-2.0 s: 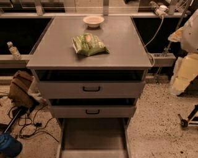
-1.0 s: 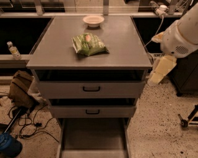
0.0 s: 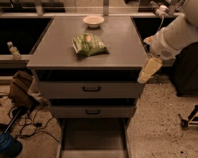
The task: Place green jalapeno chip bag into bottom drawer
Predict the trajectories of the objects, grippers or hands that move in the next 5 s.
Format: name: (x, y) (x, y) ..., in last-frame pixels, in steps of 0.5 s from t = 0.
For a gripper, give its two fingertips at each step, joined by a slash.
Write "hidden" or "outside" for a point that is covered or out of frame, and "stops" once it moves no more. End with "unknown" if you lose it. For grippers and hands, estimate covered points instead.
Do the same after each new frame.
green jalapeno chip bag: (89, 45) (89, 45) (89, 45) (89, 45) (89, 45) (89, 45) (89, 45) (89, 45) (89, 44) (88, 41) (87, 39)
robot gripper: (141, 81)/(144, 40) (120, 77)/(120, 41) (112, 75)/(111, 41) (111, 72)/(109, 37) (107, 63)/(102, 30) (103, 56)/(97, 25) (101, 52)/(93, 22) (97, 53)/(90, 27) (93, 52)/(89, 35) (93, 48)/(90, 35) (92, 45)/(90, 35)

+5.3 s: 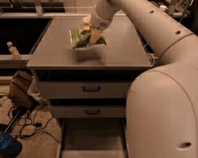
green jalapeno chip bag: (87, 37) (88, 43) (88, 46) (90, 48) (89, 53) (87, 66) (86, 74) (86, 79) (85, 87) (84, 96) (83, 107)
robot gripper: (91, 43)/(90, 35) (92, 48)/(90, 40) (92, 51)/(91, 43) (94, 54)/(93, 47) (93, 59)/(93, 52) (91, 73)/(91, 66) (90, 81)/(91, 74) (89, 86)/(90, 80) (88, 94)/(90, 88) (88, 103)/(89, 97) (86, 114)/(87, 108)

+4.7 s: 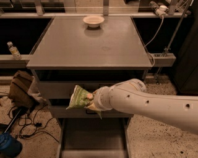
green jalapeno chip bag: (84, 99) (83, 110) (81, 121) (81, 126) (81, 128) (82, 133) (83, 137) (83, 137) (84, 138) (84, 141) (83, 144)
robot gripper: (87, 106)/(88, 100) (85, 117)/(87, 111) (84, 128)/(85, 122) (83, 133)/(85, 127) (83, 135)/(85, 129) (84, 139)/(86, 134) (84, 144)/(87, 138) (84, 144)/(87, 138) (84, 143)/(87, 138) (83, 147)/(87, 141) (82, 150)/(86, 145)

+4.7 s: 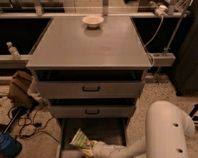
green jalapeno chip bag: (83, 144) (83, 144) (86, 144) (89, 144) (90, 143) stops
robot gripper: (82, 150)/(86, 145) (82, 151)/(86, 145) (85, 150)/(88, 145) (88, 149)/(92, 145) (89, 149)/(93, 144) (89, 148)/(93, 144) (89, 148)/(93, 144) (89, 148)/(93, 144) (89, 148)/(95, 143) (88, 149)/(100, 141) (84, 155)/(105, 139)

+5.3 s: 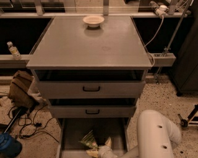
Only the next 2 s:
robot gripper: (87, 152)/(110, 138) (93, 149)/(118, 135) (95, 148)/(122, 136) (108, 150)/(138, 145) (125, 153)/(155, 153)

